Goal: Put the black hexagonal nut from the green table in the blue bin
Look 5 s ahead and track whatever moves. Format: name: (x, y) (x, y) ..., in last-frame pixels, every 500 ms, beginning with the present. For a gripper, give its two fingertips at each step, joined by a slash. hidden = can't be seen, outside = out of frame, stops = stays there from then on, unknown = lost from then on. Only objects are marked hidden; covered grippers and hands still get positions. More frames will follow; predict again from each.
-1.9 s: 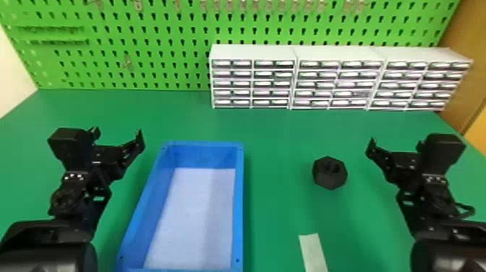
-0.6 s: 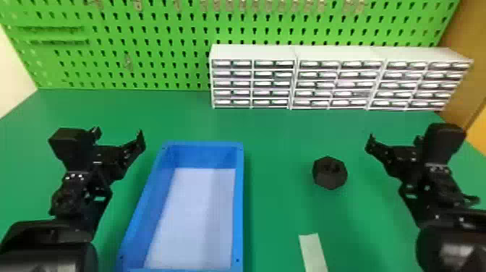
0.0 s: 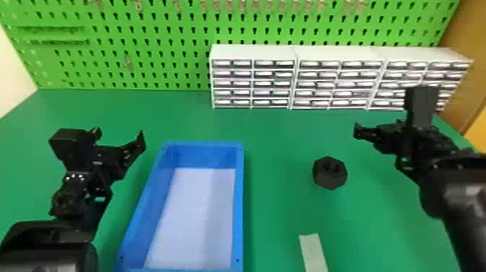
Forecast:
black hexagonal nut: (330, 172) (330, 172) (330, 172) (330, 172) (330, 172) (330, 172) (330, 173) (330, 174) (333, 172) (329, 168) (326, 161)
robot's right gripper: (357, 123)/(396, 120) (345, 127)/(380, 120) (338, 142)/(368, 135) (340, 152)/(369, 145) (335, 159)/(363, 152) (328, 160)/(356, 152) (328, 165)/(355, 158) (329, 168)/(352, 162) (335, 168)/(344, 165) (334, 168)/(342, 165) (329, 155)/(335, 153)

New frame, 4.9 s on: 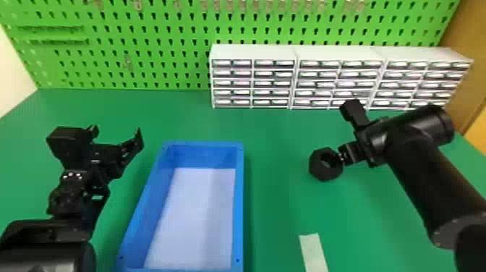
black hexagonal nut: (326, 164) (326, 146) (326, 129) (324, 113) (315, 106) (287, 109) (253, 115) (225, 136) (210, 153) (205, 166) (200, 178)
robot's right gripper: (329, 159)/(336, 157) (332, 143)/(339, 141) (334, 122)/(341, 121) (329, 108)/(336, 108) (321, 100)/(327, 100) (289, 101)/(295, 101) (255, 108)/(261, 106) (223, 128)/(228, 124) (211, 146)/(216, 140) (201, 158)/(206, 152) (195, 166)/(199, 159)

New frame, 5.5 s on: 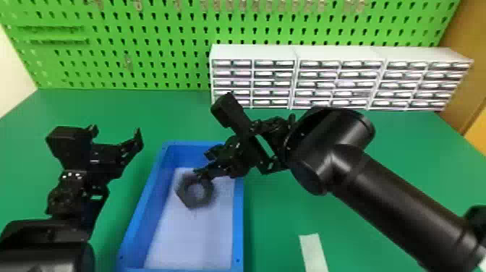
black hexagonal nut: (195, 191) (185, 183) (178, 177) stops
robot's left gripper: (101, 122)/(140, 125) (101, 122)/(140, 126) (101, 122)/(140, 126) (101, 121)/(141, 125) (101, 121)/(140, 125) (101, 122)/(140, 125) (101, 122)/(141, 125) (102, 121)/(141, 123) (108, 120)/(146, 123) (119, 122)/(156, 125) (132, 120)/(169, 124)
robot's right gripper: (193, 171)/(202, 156) (195, 175)/(214, 146) (196, 169)/(216, 141) (212, 129)/(234, 107) (242, 96)/(267, 82) (279, 80)/(310, 73) (314, 88)/(348, 86) (330, 101)/(368, 103) (332, 115)/(373, 118) (335, 129)/(377, 134) (337, 133)/(379, 137)

